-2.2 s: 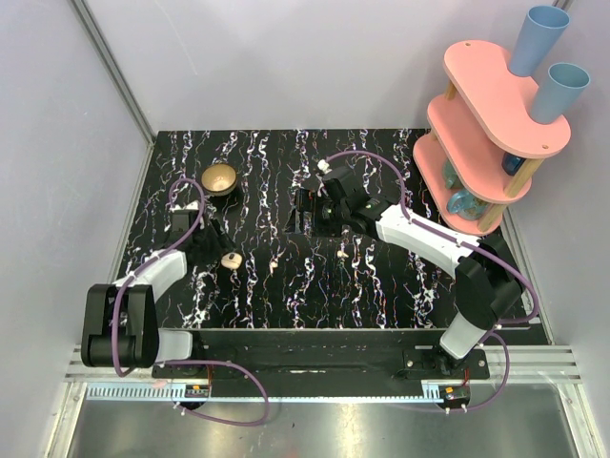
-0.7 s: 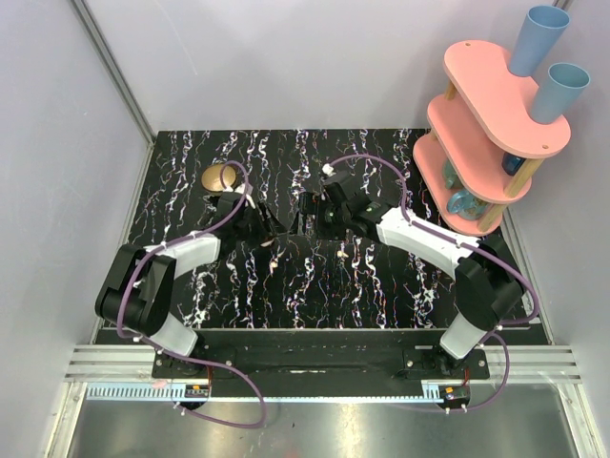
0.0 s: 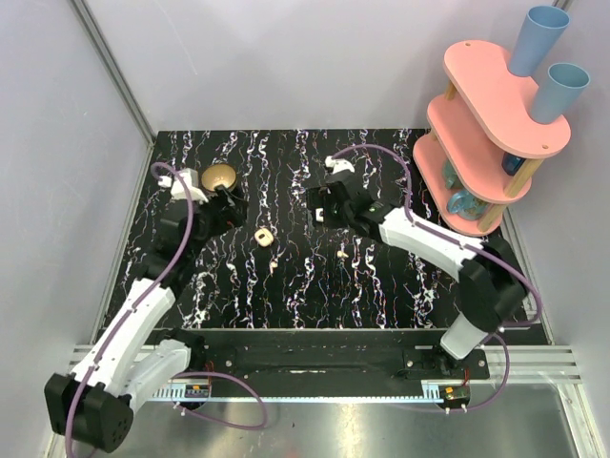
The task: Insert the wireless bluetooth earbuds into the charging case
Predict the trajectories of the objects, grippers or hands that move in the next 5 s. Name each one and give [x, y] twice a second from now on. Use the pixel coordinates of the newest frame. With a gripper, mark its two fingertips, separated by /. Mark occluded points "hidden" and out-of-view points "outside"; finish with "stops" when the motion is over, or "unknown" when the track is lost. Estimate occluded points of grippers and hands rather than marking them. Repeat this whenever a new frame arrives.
beige charging case: [264, 237] [264, 237] hidden hidden hidden hidden [277, 219] [294, 217] [303, 214] [310, 211] [312, 211]
left gripper: [245, 203]/[240, 223] [227, 206]/[224, 226] [221, 210]/[219, 230] [221, 210]/[219, 230] [221, 210]/[219, 230] [221, 210]/[219, 230] [223, 210]/[224, 228] [253, 197]/[261, 205] [273, 202]/[281, 214] [293, 209]/[300, 225] [305, 208]/[310, 221]
right gripper: [308, 202]/[314, 226] [275, 223]/[287, 248] [253, 228]/[269, 254] [251, 227]/[268, 253] [251, 227]/[268, 253] [256, 228]/[271, 251] [278, 217]/[284, 233] [297, 210]/[296, 225] [307, 206]/[304, 222] [315, 203]/[311, 219] [316, 203]/[313, 220]

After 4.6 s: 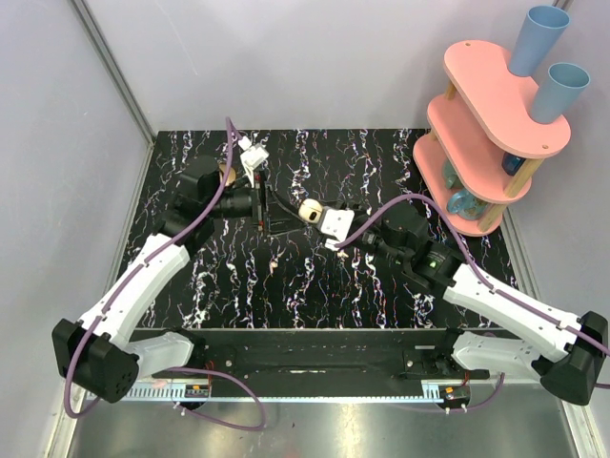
beige charging case: [311, 211] [312, 211] [313, 211] [314, 210] [314, 210] [314, 210] [314, 210] [289, 201] [280, 198] [277, 196] [276, 194]
left gripper: [300, 211]/[307, 225] [307, 207]/[312, 219] [311, 205]/[315, 216] [312, 206]/[316, 216] [314, 207]/[317, 217] [314, 209]/[318, 218] [315, 210]/[318, 219] [289, 199]/[295, 209] [283, 196]/[288, 205] [279, 195]/[285, 203] [279, 193]/[284, 203]
right gripper: [315, 203]/[312, 219] [317, 203]/[313, 220] [318, 203]/[314, 220] [318, 203]/[315, 220] [318, 203]/[315, 221] [318, 203]/[315, 222] [318, 203]/[315, 223] [332, 183]/[308, 217] [295, 172]/[301, 181] [277, 185]/[286, 197] [275, 188]/[284, 198]

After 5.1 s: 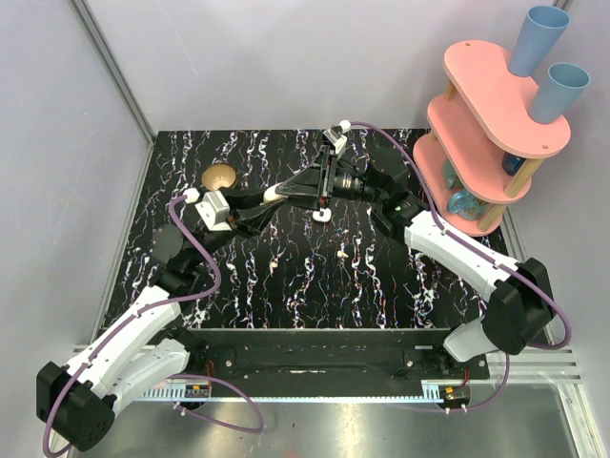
beige charging case: [275, 194] [277, 191] [277, 191] [278, 190] [280, 191] [291, 190] [295, 192] [295, 191] [297, 198] [292, 199] [291, 195]
left gripper: [278, 193]/[284, 202] [273, 187]/[288, 204] [272, 182]/[286, 200] [279, 188]/[286, 199] [282, 190]/[289, 198] [294, 190]/[299, 198] [297, 192]/[303, 200] [296, 191]/[303, 199] [298, 199]/[304, 211] [293, 198]/[299, 208] [293, 195]/[299, 204]
right gripper: [275, 189]/[284, 198] [278, 185]/[283, 197] [278, 185]/[284, 197] [279, 185]/[285, 196] [288, 183]/[292, 191] [309, 182]/[313, 188] [309, 189]/[312, 195] [307, 189]/[310, 195] [302, 181]/[307, 187] [305, 183]/[308, 188] [301, 188]/[305, 194]

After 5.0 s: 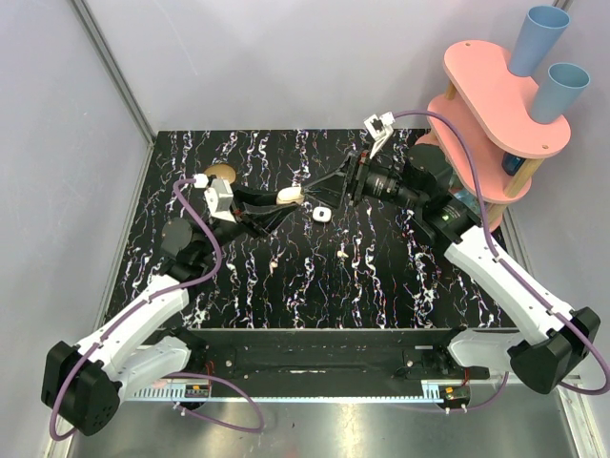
beige charging case: [291, 196] [291, 193] [293, 191] [294, 191] [294, 194] [294, 197] [294, 198] [292, 196] [286, 191] [273, 190] [271, 193]
left gripper: [293, 195]/[299, 204] [293, 192]/[299, 202] [294, 190]/[300, 200] [295, 191]/[301, 201] [295, 195]/[301, 205] [296, 198]/[302, 209] [296, 200]/[301, 210] [294, 199]/[300, 209] [289, 194]/[295, 204] [277, 194]/[283, 203] [275, 197]/[280, 205]
right gripper: [301, 188]/[305, 194] [301, 192]/[304, 198] [300, 195]/[303, 201] [299, 196]/[302, 201] [297, 196]/[300, 201] [296, 196]/[299, 201] [295, 195]/[298, 200] [294, 192]/[298, 198] [305, 185]/[309, 191] [335, 181]/[342, 188] [347, 222]/[359, 233]

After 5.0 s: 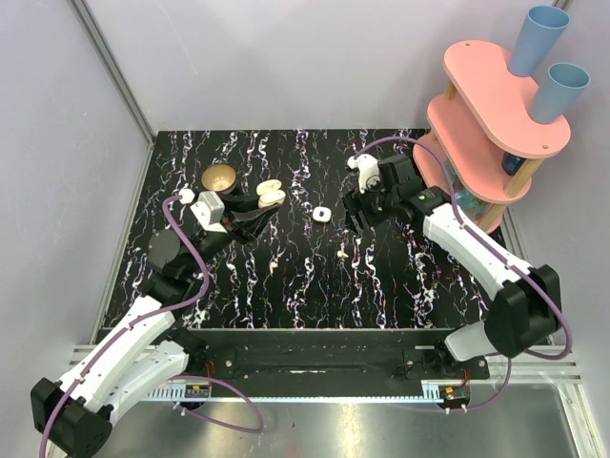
right gripper: [347, 223]/[359, 234] [341, 232]/[356, 243] [333, 243]/[347, 255] [334, 247]/[346, 256] [335, 248]/[346, 257] [336, 249]/[346, 256] stops

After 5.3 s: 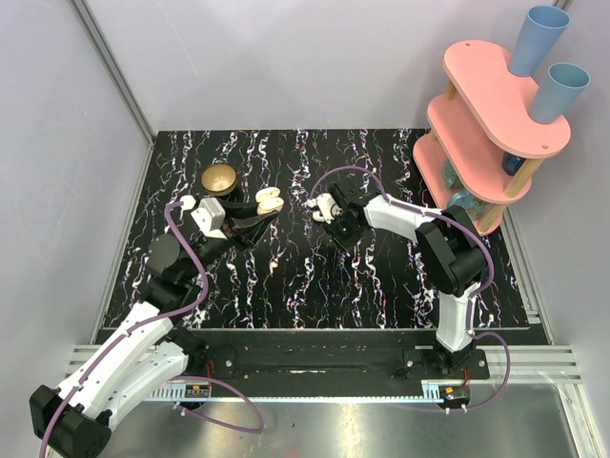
beige earbud: hidden hidden hidden [307, 173] [291, 182] [286, 186] [283, 188] [281, 191] [280, 195] stops
right gripper: [340, 248]/[346, 252] [331, 210]/[336, 215] [320, 180]/[324, 185] [304, 173]/[305, 179] [289, 180]/[288, 186] [285, 184]/[282, 190] [282, 187]/[280, 193] [280, 189]/[278, 195] [279, 192]/[278, 198] [279, 194]/[277, 200] [283, 190]/[275, 204]

